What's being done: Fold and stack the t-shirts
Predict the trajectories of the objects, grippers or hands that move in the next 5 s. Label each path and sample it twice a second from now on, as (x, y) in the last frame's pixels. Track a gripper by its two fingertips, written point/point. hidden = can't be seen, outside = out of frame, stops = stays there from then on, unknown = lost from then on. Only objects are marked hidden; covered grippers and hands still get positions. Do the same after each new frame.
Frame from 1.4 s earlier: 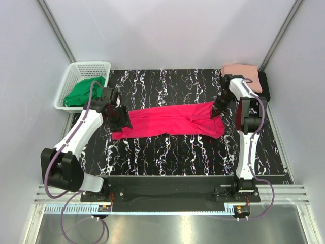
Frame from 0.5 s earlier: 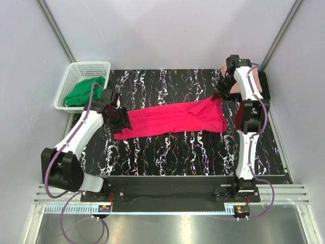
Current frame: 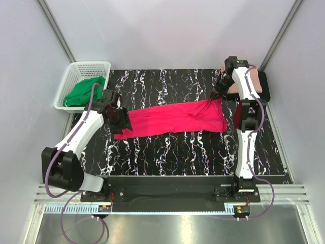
robot's left gripper: (123, 133)/(132, 130) (126, 135)/(135, 132) (126, 122)/(135, 120) (121, 130)/(130, 129) (120, 132)/(128, 131) (119, 133)/(122, 133) (120, 135)/(120, 135) (120, 136)/(120, 136) (120, 136)/(120, 136) (120, 136)/(120, 136) (116, 130)/(121, 129)
robot's right gripper: (209, 100)/(210, 101) (205, 114)/(206, 115) (197, 126)/(198, 126) (205, 126)/(205, 126) (212, 129)/(212, 129) (217, 130)/(217, 130) (218, 129)/(218, 129) (219, 129)/(219, 129) (221, 128)/(221, 128) (223, 128)/(223, 128) (224, 107)/(224, 107)

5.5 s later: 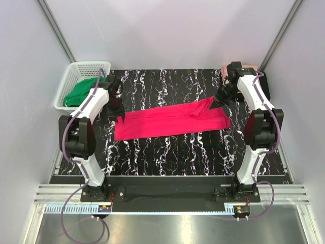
red t-shirt: (174, 119) (174, 119) (174, 119) (174, 119) (174, 119) (174, 119) (173, 119) (171, 120) (170, 120) (167, 122) (166, 124)
robot's left gripper: (118, 121)/(123, 120) (122, 116)/(127, 114) (128, 113)/(134, 111) (129, 117)/(135, 115) (126, 121)/(132, 120) (128, 127)/(128, 127) (128, 128)/(128, 128) (128, 129)/(128, 129) (128, 140)/(128, 140) (133, 149)/(133, 149) (142, 155)/(142, 155)
robot's right gripper: (210, 108)/(210, 108) (204, 115)/(204, 115) (201, 115)/(201, 115) (198, 116)/(198, 116) (198, 120)/(198, 120) (207, 120)/(207, 120) (214, 121)/(214, 121) (214, 120)/(214, 120) (211, 112)/(211, 112) (204, 107)/(204, 107) (201, 106)/(201, 106)

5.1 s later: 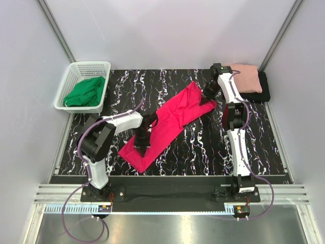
robot's left gripper: (144, 156)/(144, 156) (148, 160)/(148, 160) (155, 160)/(155, 160) (150, 136)/(156, 136) (151, 108)/(157, 109) (162, 100)/(168, 99) (172, 92)/(176, 90) (171, 94)/(174, 92) (169, 102)/(172, 101) stops
robot's right gripper: (200, 106)/(200, 106) (197, 102)/(197, 102) (193, 98)/(193, 98) (190, 99)/(190, 99) (169, 149)/(170, 149) (162, 159)/(163, 159) (160, 168)/(161, 169) (154, 168)/(155, 168) (153, 167)/(154, 168) (155, 169)/(155, 169) (157, 168)/(157, 168)

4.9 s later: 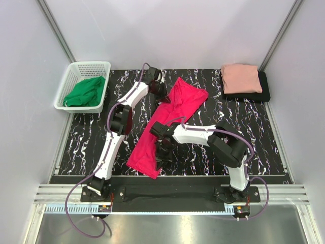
red t-shirt: (166, 127) (166, 127) (166, 127) (165, 127) (165, 129) (167, 129) (170, 129) stops
robot's left gripper: (170, 102)/(170, 102) (170, 103)/(170, 103) (168, 104)/(170, 103) (169, 104)/(170, 104) (170, 104)/(170, 104) (169, 104)/(169, 104) (168, 104)/(168, 104) (165, 103)/(165, 103) (160, 102)/(160, 102) (158, 102)/(158, 102) (154, 105)/(158, 103)
robot's right gripper: (157, 169)/(157, 169) (159, 160)/(159, 160) (156, 152)/(157, 152) (157, 156)/(157, 156) (155, 158)/(155, 158) (158, 161)/(158, 161) (171, 160)/(171, 160) (177, 162)/(177, 162) (181, 159)/(181, 159) (183, 158)/(183, 158) (175, 134)/(177, 134)

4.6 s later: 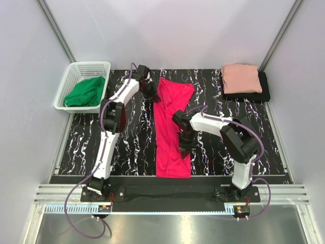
robot's left gripper: (157, 102)/(160, 101) (151, 105)/(155, 104) (151, 140)/(157, 140) (156, 144)/(162, 145) (159, 150)/(164, 151) (161, 157)/(165, 157) (164, 161)/(164, 161) (162, 164)/(162, 164) (159, 160)/(162, 161) (151, 150)/(156, 150) (141, 154)/(148, 154)
robot's right gripper: (183, 158)/(183, 158) (176, 111)/(177, 112) (185, 103)/(186, 104) (184, 103)/(185, 104) (183, 105)/(184, 105) (182, 105)/(183, 106) (183, 102)/(183, 102) (185, 99)/(185, 99) (184, 95)/(186, 96) (188, 84)/(190, 85) (197, 136)/(199, 138)

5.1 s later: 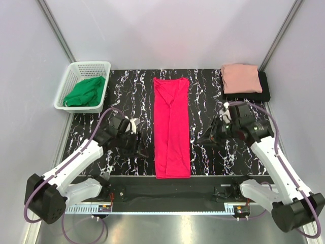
robot's left gripper: (141, 156)/(148, 155) (140, 163)/(149, 161) (145, 172)/(153, 169) (149, 172)/(157, 170) (149, 178)/(157, 174) (152, 178)/(159, 174) (154, 178)/(161, 174) (156, 177)/(162, 174) (159, 176)/(162, 174) (159, 176)/(159, 176) (161, 170)/(161, 170)
robot's right gripper: (198, 141)/(200, 142) (199, 156)/(202, 158) (197, 163)/(200, 165) (194, 166)/(197, 169) (193, 171)/(195, 173) (190, 171)/(193, 174) (185, 170)/(188, 172) (182, 170)/(185, 173) (183, 171)/(185, 173) (184, 172)/(184, 172) (184, 170)/(184, 170)

